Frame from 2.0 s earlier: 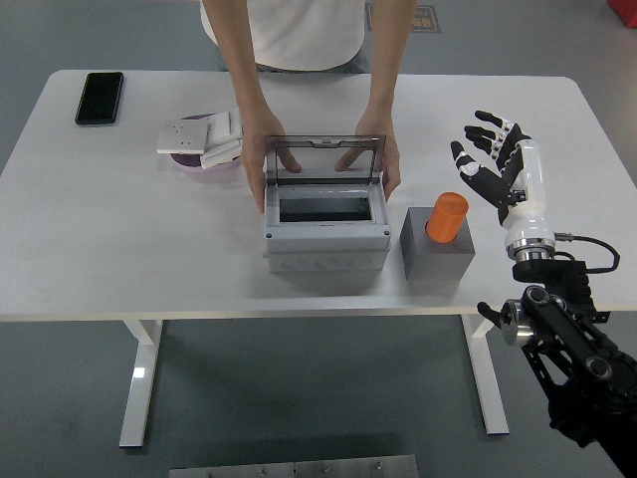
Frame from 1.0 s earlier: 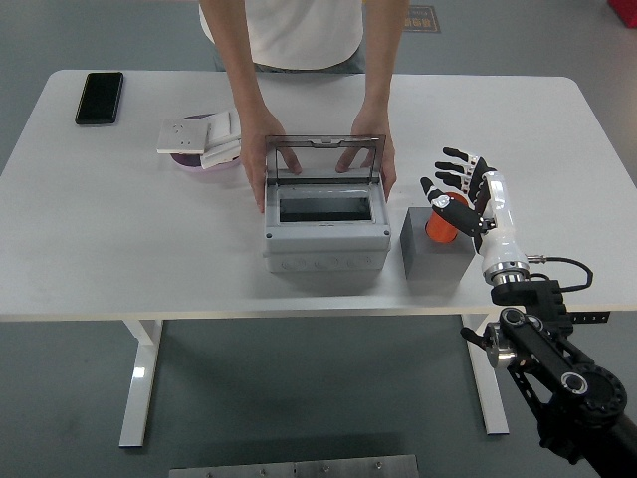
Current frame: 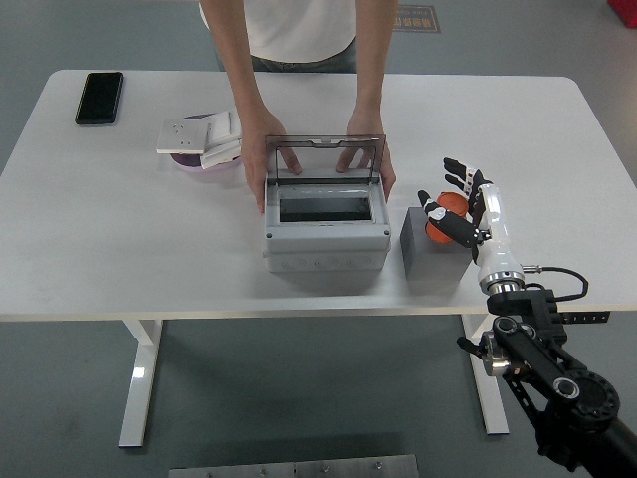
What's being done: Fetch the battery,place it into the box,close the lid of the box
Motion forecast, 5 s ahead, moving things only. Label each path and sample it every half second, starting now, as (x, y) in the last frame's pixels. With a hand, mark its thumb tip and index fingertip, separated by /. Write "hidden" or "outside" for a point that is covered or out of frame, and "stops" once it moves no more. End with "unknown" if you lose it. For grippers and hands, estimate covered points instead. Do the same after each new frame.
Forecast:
white and black robot hand: (421, 193)/(446, 160) (420, 201)/(444, 168) (418, 201)/(440, 169) (427, 195)/(443, 166) (426, 197)/(427, 188) (424, 199)/(424, 189) (425, 195)/(425, 185) (424, 196)/(423, 187) (424, 195)/(423, 186) (425, 187)/(424, 178) (424, 179)/(421, 170)

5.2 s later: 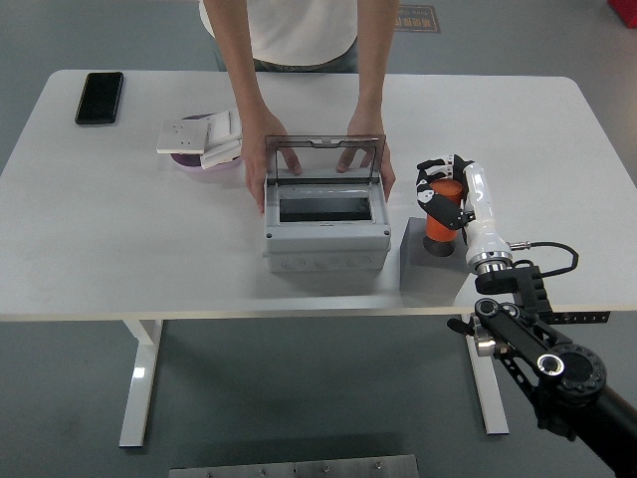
orange cylindrical battery: (444, 210) (437, 183) (425, 160) (397, 178) (366, 182) (337, 188) (324, 198) (327, 197) (332, 192) (336, 188) (338, 188)
white and black robot hand: (422, 175)/(419, 166) (409, 149)/(404, 142) (386, 138)/(379, 132) (356, 162)/(348, 157) (324, 170)/(316, 166) (297, 179)/(288, 176) (285, 191)/(275, 188) (289, 190)/(280, 188) (296, 185)/(287, 184) (300, 182)/(292, 179) (302, 181)/(294, 178)

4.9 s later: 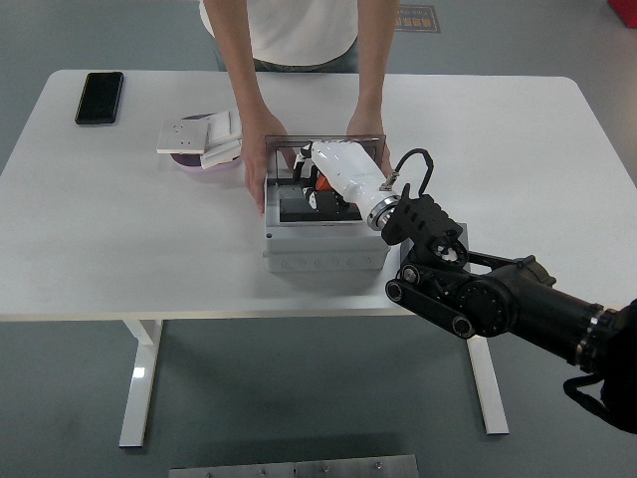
orange cylindrical battery: (339, 187) (334, 189) (326, 186) (326, 190) (326, 190) (325, 191) (323, 193) (324, 197) (330, 206) stops
white and black robot hand: (304, 181)/(296, 178) (298, 182)/(290, 178) (290, 179)/(281, 176) (290, 182)/(280, 181) (289, 183)/(279, 178) (284, 184)/(274, 168) (281, 185)/(272, 169) (280, 187)/(271, 168) (279, 195)/(274, 162) (279, 164)/(287, 129) (292, 124)/(303, 103)

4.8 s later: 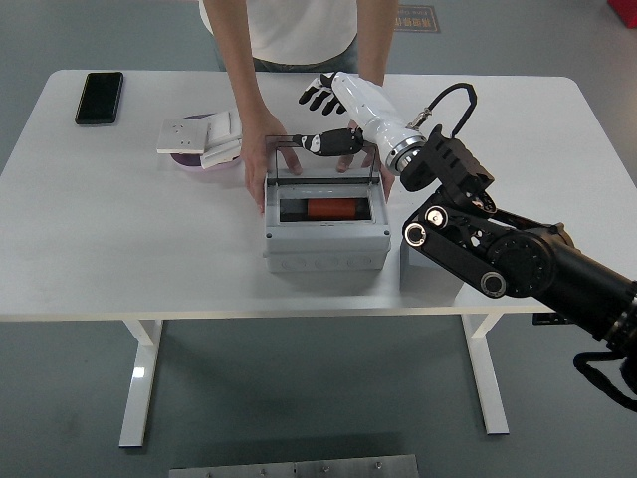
transparent box lid: (324, 159) (324, 159) (325, 160) (325, 164) (325, 167) (325, 171) (325, 175) (325, 175) (325, 175) (325, 183) (325, 195)
white and black robot hand: (294, 138)/(301, 101) (289, 104)/(308, 107) (277, 130)/(301, 116) (267, 154)/(291, 134) (261, 162)/(286, 139) (264, 164)/(290, 153) (267, 169)/(295, 160) (267, 162)/(295, 154) (267, 163)/(296, 154) (268, 174)/(297, 165) (277, 184)/(298, 172)

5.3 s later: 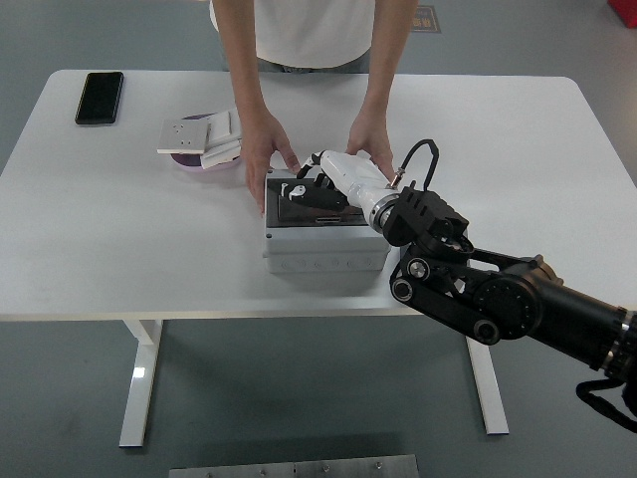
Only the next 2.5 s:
white and black robot hand: (282, 189)/(299, 176) (323, 115)/(352, 110) (442, 45)/(445, 58) (511, 46)/(477, 61) (499, 73)/(483, 80) (504, 78)/(493, 81)

